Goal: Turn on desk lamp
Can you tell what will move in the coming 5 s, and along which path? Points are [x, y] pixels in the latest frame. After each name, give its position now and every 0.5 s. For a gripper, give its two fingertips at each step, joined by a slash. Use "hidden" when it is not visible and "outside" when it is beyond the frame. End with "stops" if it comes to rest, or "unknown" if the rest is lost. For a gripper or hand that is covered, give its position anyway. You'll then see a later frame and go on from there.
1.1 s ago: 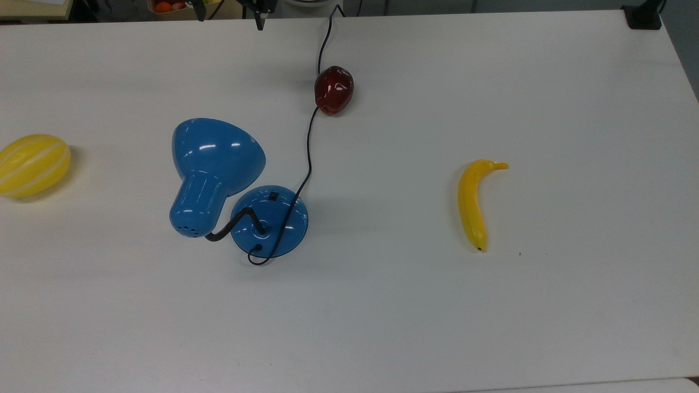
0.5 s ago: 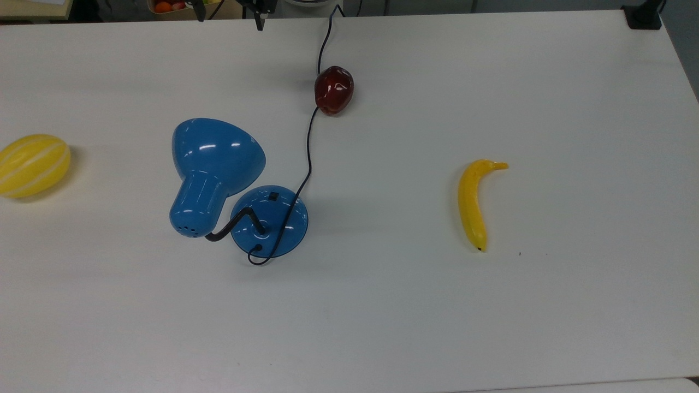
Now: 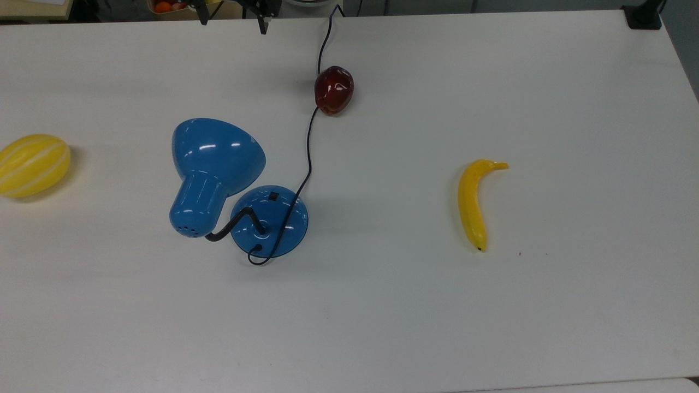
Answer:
black robot gripper: [204, 24]/[263, 34] [223, 45]/[251, 50] [235, 83]/[240, 85] [244, 124]/[250, 125] [257, 170]/[262, 171] [263, 192]/[268, 193] [265, 197]/[270, 198] [267, 199]/[272, 201] [267, 202]/[272, 203] [266, 202]/[271, 203] [261, 188]/[267, 190]

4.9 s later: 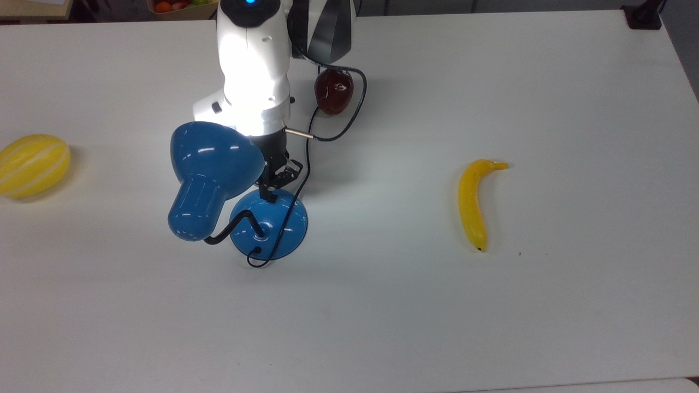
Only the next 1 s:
black robot gripper: [263, 198]/[269, 200] [252, 134]/[261, 137] [226, 71]/[264, 81]

